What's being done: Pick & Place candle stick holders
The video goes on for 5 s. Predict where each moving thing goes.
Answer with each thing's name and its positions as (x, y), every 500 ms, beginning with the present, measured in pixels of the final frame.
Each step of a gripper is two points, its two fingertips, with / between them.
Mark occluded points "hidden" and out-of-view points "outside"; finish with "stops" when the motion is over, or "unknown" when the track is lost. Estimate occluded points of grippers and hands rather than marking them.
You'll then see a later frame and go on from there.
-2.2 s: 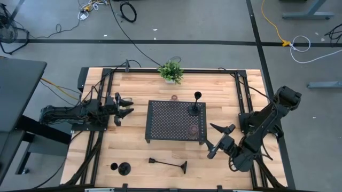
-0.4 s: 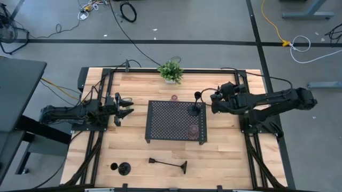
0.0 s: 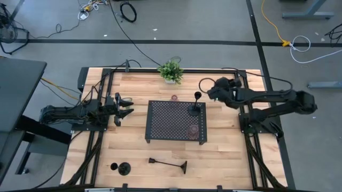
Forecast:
robot's right gripper: (215, 82)/(225, 78) (204, 79)/(212, 74) (197, 79)/(203, 74) (189, 87)/(193, 81) (186, 93)/(189, 86) (186, 94)/(188, 88) (184, 99)/(186, 92) (182, 104)/(183, 97) (177, 105)/(178, 98) (173, 105)/(175, 97) (173, 104)/(175, 96)

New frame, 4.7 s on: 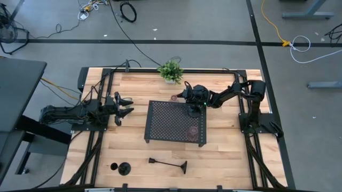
pink glass candle holder: (174, 100) (174, 100) (174, 100) (174, 99) (174, 98) (174, 98) (175, 97) (176, 96) (176, 94) (177, 93) (178, 91)
robot's right gripper: (173, 105)/(175, 97) (172, 104)/(174, 96) (171, 103)/(173, 95) (171, 101)/(172, 98) (172, 100)/(173, 97) (173, 97)/(174, 94) (174, 96)/(175, 93) (175, 96)/(177, 93) (176, 96)/(177, 94) (177, 94)/(179, 92) (179, 90)/(181, 88)

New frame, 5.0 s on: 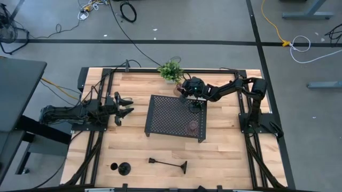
pink glass candle holder: (178, 91) (182, 88) (187, 84) (192, 79) (199, 74) (206, 68) (207, 71) (205, 79) (197, 95) (190, 110) (184, 123)
robot's right gripper: (179, 90)/(181, 88) (183, 88)/(184, 86) (187, 85)/(188, 83) (191, 79)/(193, 77) (198, 72)/(200, 70) (206, 66)/(208, 64) (210, 64)/(211, 62) (207, 77)/(207, 74) (199, 95)/(199, 91) (193, 109)/(193, 105) (186, 122)/(186, 118)

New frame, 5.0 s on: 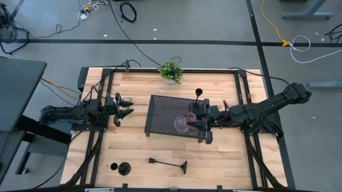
pink glass candle holder: (184, 123) (179, 125) (176, 127) stops
robot's right gripper: (186, 122)/(186, 118) (177, 124)/(178, 120) (174, 128)/(175, 124) (174, 127)/(175, 123) (172, 126)/(173, 122) (171, 125)/(173, 121) (171, 126)/(173, 122) stops

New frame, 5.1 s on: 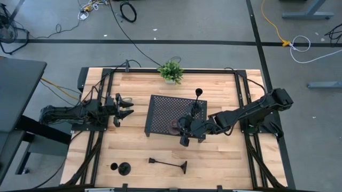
robot's left gripper: (134, 105)/(134, 110) (134, 105)/(134, 110) (134, 105)/(134, 110) (134, 105)/(134, 110) (129, 128)/(125, 133) (122, 145)/(116, 149) (118, 155)/(112, 159) (120, 160)/(114, 165) (126, 168)/(121, 174) (125, 170)/(125, 171) (129, 162)/(129, 162)
robot's right gripper: (172, 127)/(174, 121) (172, 127)/(174, 119) (176, 128)/(178, 120) (183, 138)/(184, 129) (187, 146)/(187, 138) stops

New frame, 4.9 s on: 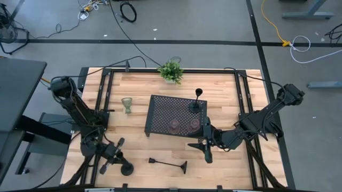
black candlestick holder: (125, 164) (126, 154) (138, 136) (146, 117) (155, 102) (167, 97) (177, 97) (178, 98) stops
robot's left gripper: (128, 165)/(128, 165) (130, 153)/(130, 153) (143, 134)/(143, 134) (153, 114)/(153, 114) (158, 97)/(158, 97) (175, 94)/(175, 94) (184, 95)/(184, 95) (185, 95)/(185, 95) (186, 95)/(186, 95) (186, 96)/(186, 97) (186, 96)/(185, 98)

